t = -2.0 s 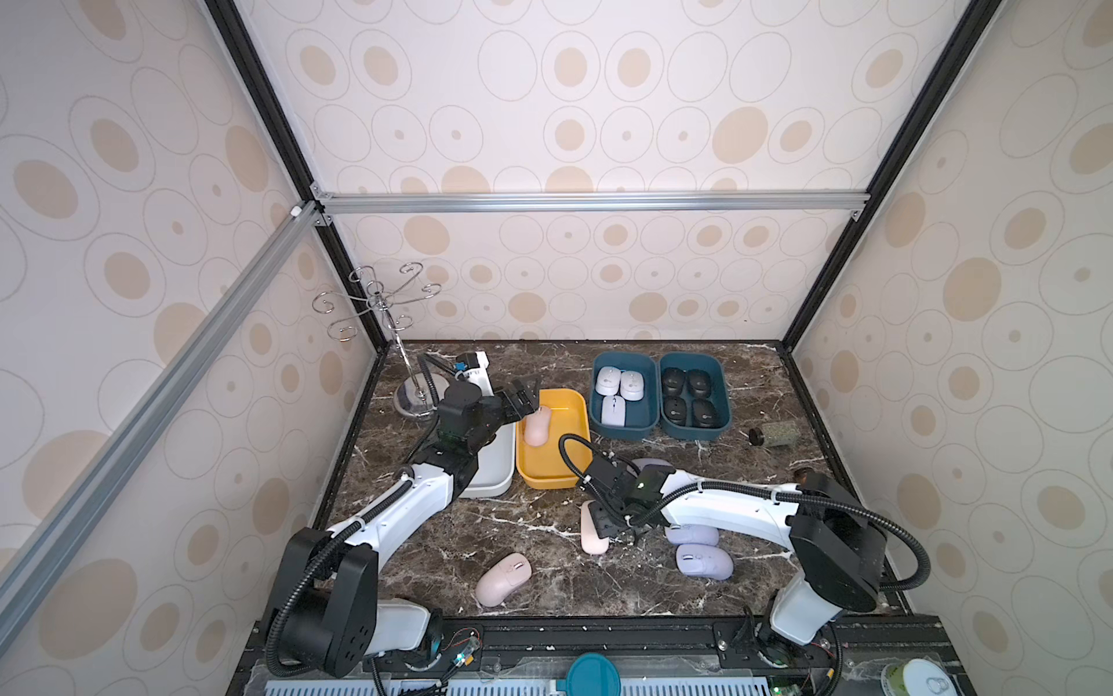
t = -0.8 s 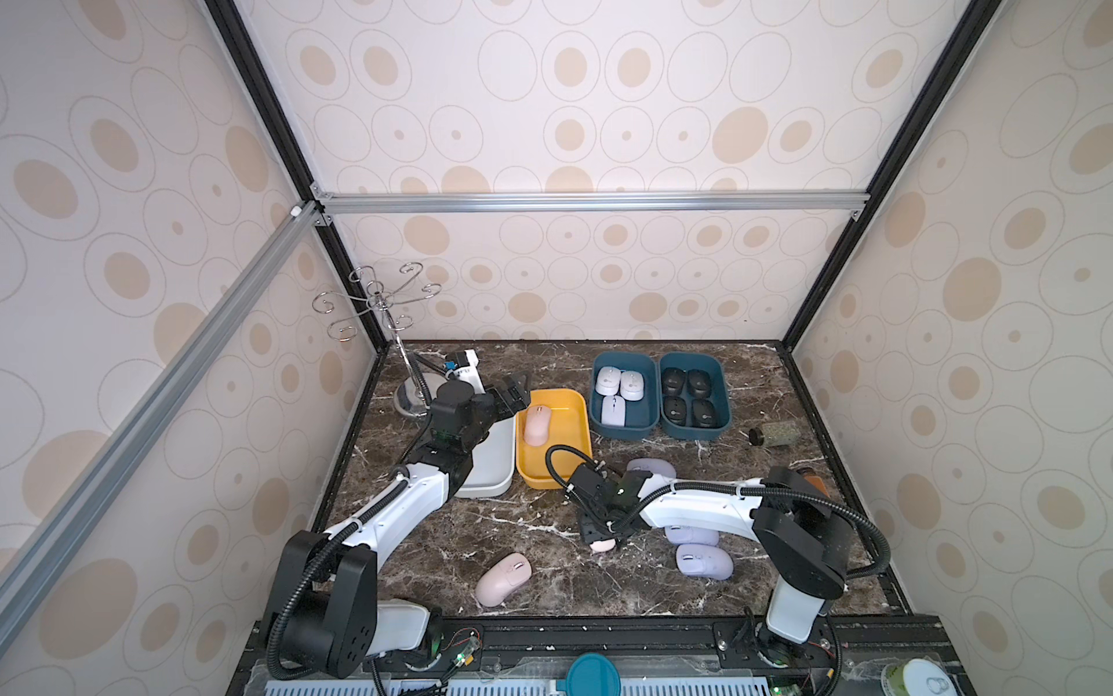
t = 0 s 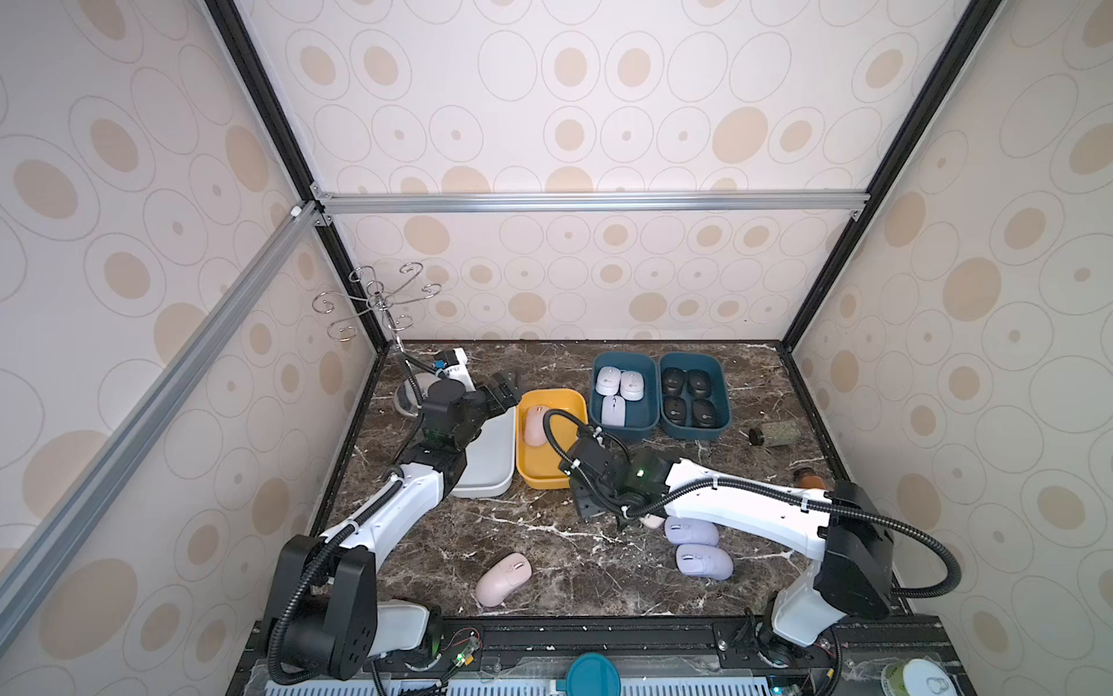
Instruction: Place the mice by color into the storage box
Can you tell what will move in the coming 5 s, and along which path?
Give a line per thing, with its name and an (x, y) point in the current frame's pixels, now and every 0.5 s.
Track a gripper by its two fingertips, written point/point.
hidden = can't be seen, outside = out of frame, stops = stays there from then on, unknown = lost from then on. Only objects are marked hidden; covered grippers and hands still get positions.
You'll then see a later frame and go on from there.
flat pink mouse: (591, 492) (569, 435) (566, 430) stops
pink mouse: (657, 506) (657, 506) (657, 506) (657, 506) (657, 506) (657, 506) (657, 506) (646, 510) (622, 514) (613, 512) (610, 508)
robot's left gripper: (483, 384)/(517, 369) (472, 382)/(506, 365) (469, 381)/(503, 365) (469, 381)/(502, 365) (473, 382)/(505, 365) (495, 387)/(526, 373) (534, 396)/(565, 387) stops
robot's right gripper: (578, 493)/(603, 487) (559, 433)/(581, 430) (555, 426)/(576, 424) (554, 426)/(577, 424) (552, 417)/(574, 414) (640, 430)/(645, 430) (679, 474)/(689, 475) (670, 497)/(681, 498) (642, 525)/(653, 522) (606, 533)/(616, 531) (599, 505)/(623, 497)

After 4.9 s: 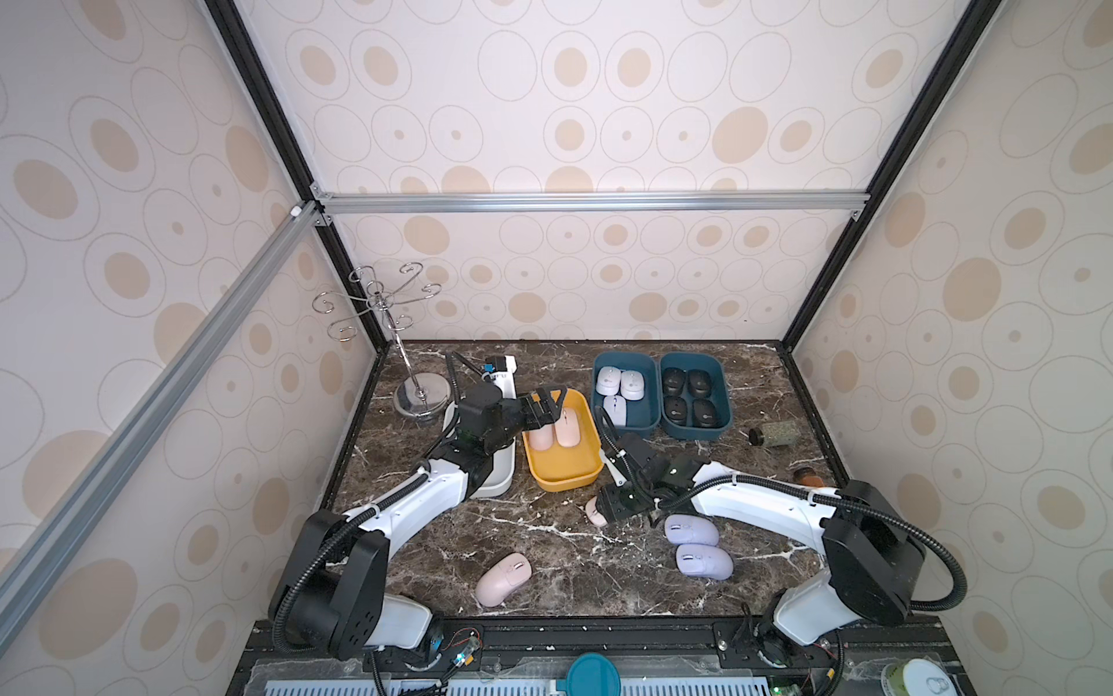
pink mouse: (610, 508) (610, 510) (614, 533) (610, 549) (610, 554) (595, 513) (571, 465) (561, 461) (553, 462) stops
robot's left gripper: (532, 395)/(566, 389) (530, 395)/(565, 389) (530, 393)/(565, 387) (531, 393)/(566, 387) (531, 394)/(565, 388) (517, 392)/(552, 384) (480, 376)/(515, 362) stops
robot's right gripper: (598, 508)/(621, 501) (588, 498)/(615, 485) (593, 529)/(618, 516) (596, 568)/(620, 549) (596, 565)/(615, 547) (588, 532)/(607, 518) (557, 457)/(579, 451) (543, 456)/(565, 452) (539, 470)/(560, 466) (534, 472)/(558, 467) (545, 453)/(562, 449)

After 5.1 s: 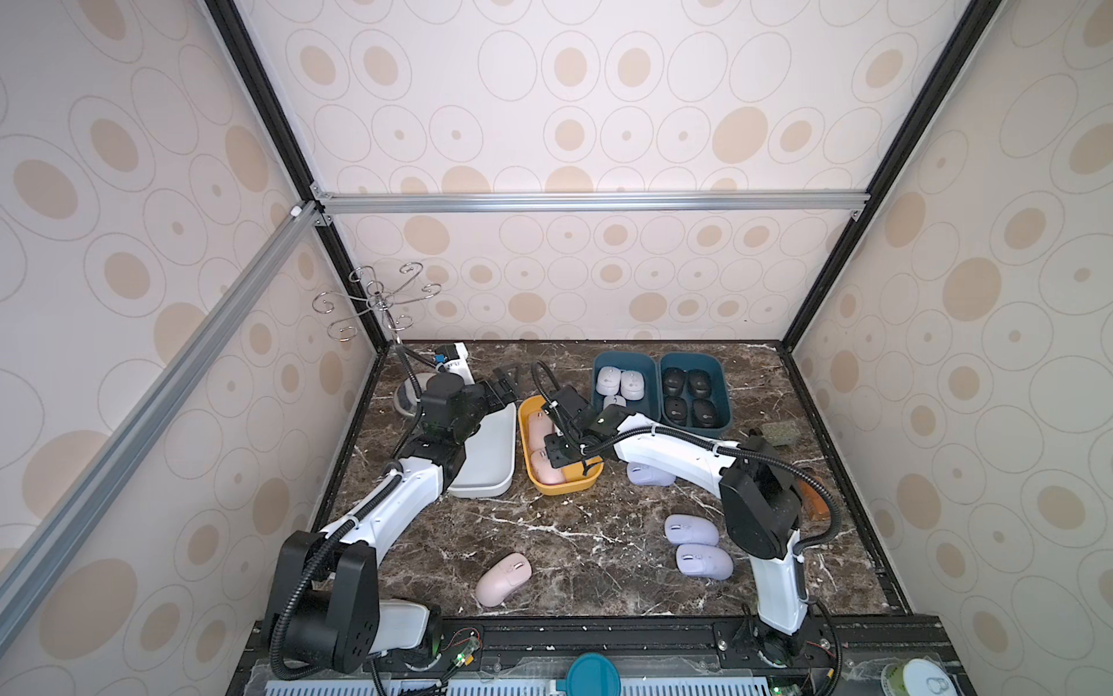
robot's left gripper: (483, 379)/(518, 365) (484, 380)/(518, 365) (484, 380)/(518, 366) (478, 379)/(511, 364) (451, 374)/(485, 355) (435, 375)/(469, 354) (432, 376)/(466, 354) (433, 376)/(466, 354) (437, 376)/(469, 355) (449, 379)/(478, 358) (455, 378)/(484, 358)
robot's right gripper: (550, 455)/(564, 451) (563, 465)/(574, 461) (562, 471)/(574, 467) (562, 458)/(578, 453) (527, 582)/(547, 552) (497, 598)/(521, 553) (480, 597)/(505, 552) (493, 587)/(519, 545) (560, 553)/(589, 518) (544, 526)/(585, 507) (555, 528)/(597, 516)

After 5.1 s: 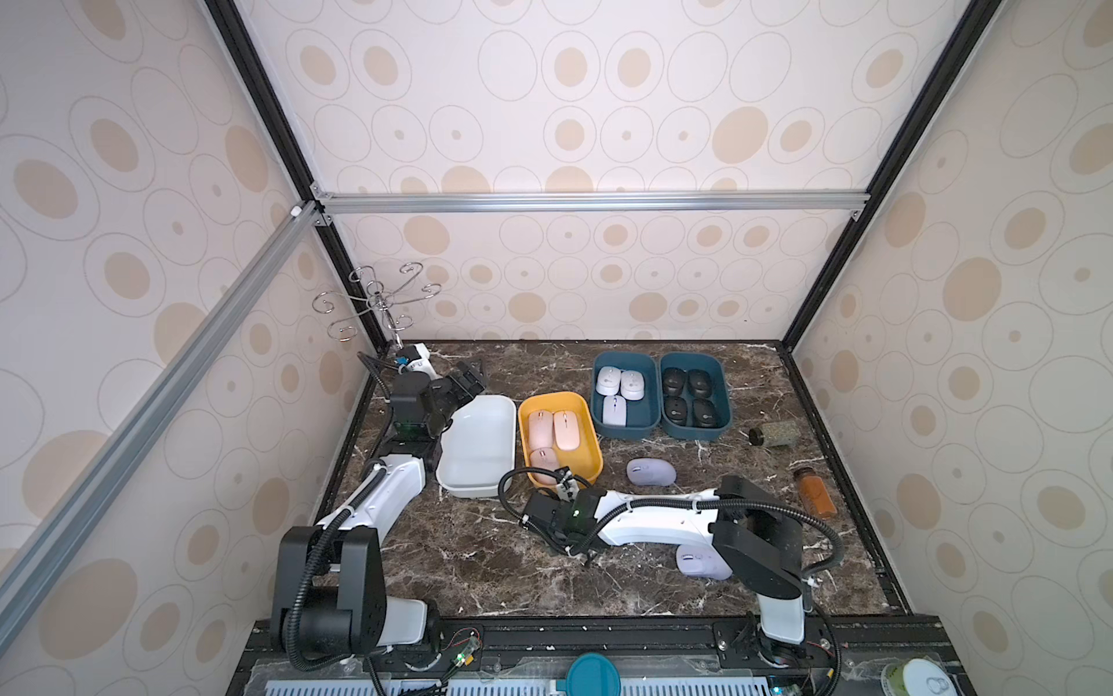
pink mouse: hidden (596, 537) (597, 534) (600, 532) (598, 508) (586, 469) (577, 463) (576, 467) (576, 468) hidden hidden
robot's left gripper: (455, 378)/(484, 358) (476, 381)/(505, 363) (503, 395)/(533, 379) (503, 394)/(533, 379) (501, 390)/(532, 375) (495, 390)/(527, 375) (493, 389)/(525, 374) (493, 389)/(524, 374) (493, 389)/(524, 374) (488, 386)/(519, 371) (466, 379)/(497, 362)
robot's right gripper: (560, 532)/(601, 520) (585, 539)/(621, 528) (585, 535)/(608, 529) (589, 537)/(612, 530) (601, 524)/(625, 517) (572, 461)/(595, 454) (569, 471)/(590, 464) (567, 475)/(588, 470) (565, 473)/(591, 467) (570, 459)/(581, 455) (564, 523)/(568, 520)

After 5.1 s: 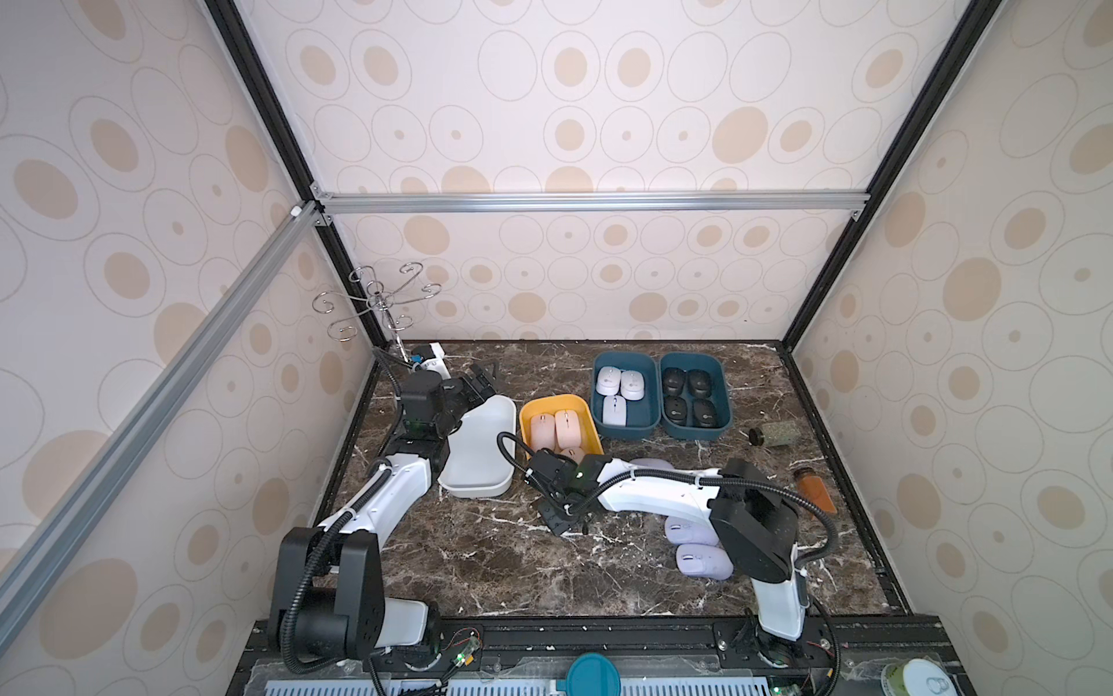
flat pink mouse: (567, 430) (563, 405) (567, 386) (569, 379) stops
pink mouse: (543, 432) (541, 407) (544, 386) (547, 378) stops
yellow storage box: (562, 444) (556, 419) (556, 398) (558, 391) stops
white storage box: (478, 447) (478, 447) (478, 447) (478, 447) (478, 447) (500, 459) (521, 471) (541, 481) (559, 487) (574, 492) (574, 492)
robot's left gripper: (466, 379)/(497, 362) (465, 379)/(497, 362) (466, 379)/(497, 362) (467, 379)/(498, 362) (481, 400)/(518, 389) (504, 454)/(527, 451) (528, 476)/(531, 475) (594, 503)/(597, 502) (606, 514)/(629, 502) (563, 427)/(603, 417) (478, 374)/(520, 361)
robot's right gripper: (558, 517)/(562, 515) (539, 476)/(544, 474) (534, 448)/(540, 446) (538, 438)/(545, 436) (596, 451)/(615, 445) (617, 476)/(639, 469) (636, 472)/(659, 466) (668, 490)/(693, 487) (675, 488)/(702, 486) (638, 478)/(677, 473) (625, 468)/(661, 461)

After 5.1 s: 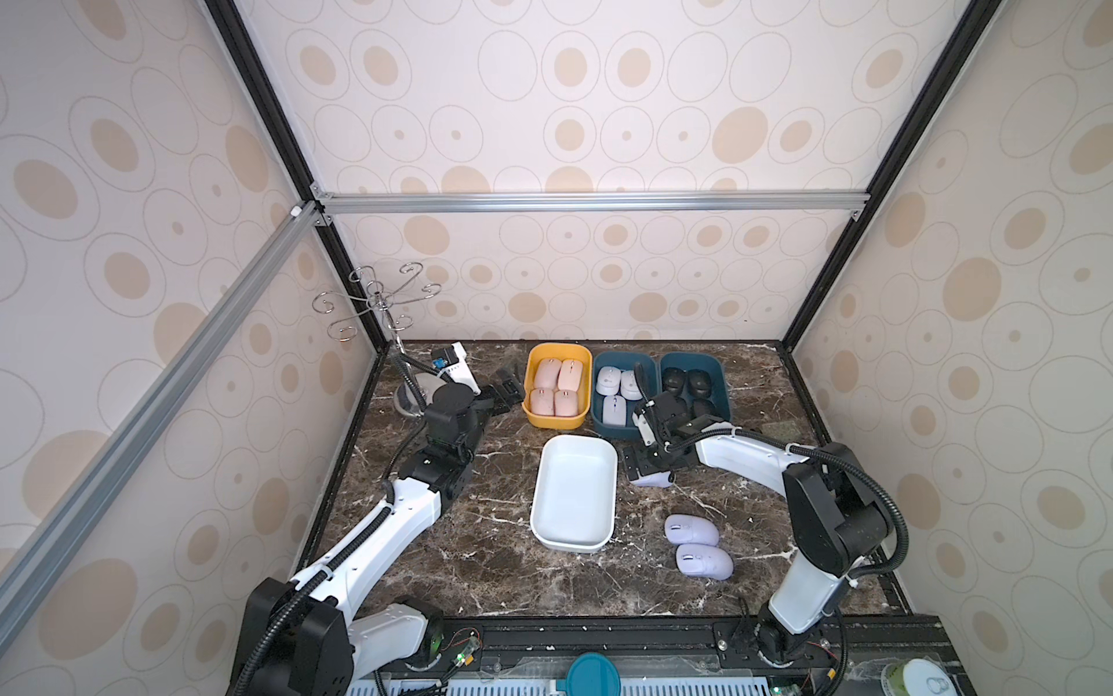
lavender mouse: (650, 473) (650, 484) (640, 486) (640, 487) (642, 484) (632, 476) (577, 468) (570, 473) stops
robot's right gripper: (624, 469)/(660, 462) (628, 491)/(664, 486) (626, 503)/(658, 496) (635, 495)/(667, 487) (629, 494)/(654, 486) (631, 477)/(653, 472) (565, 474)/(589, 472) (565, 479)/(587, 481) (561, 475)/(583, 477) (550, 473)/(576, 477) (546, 465)/(571, 470)

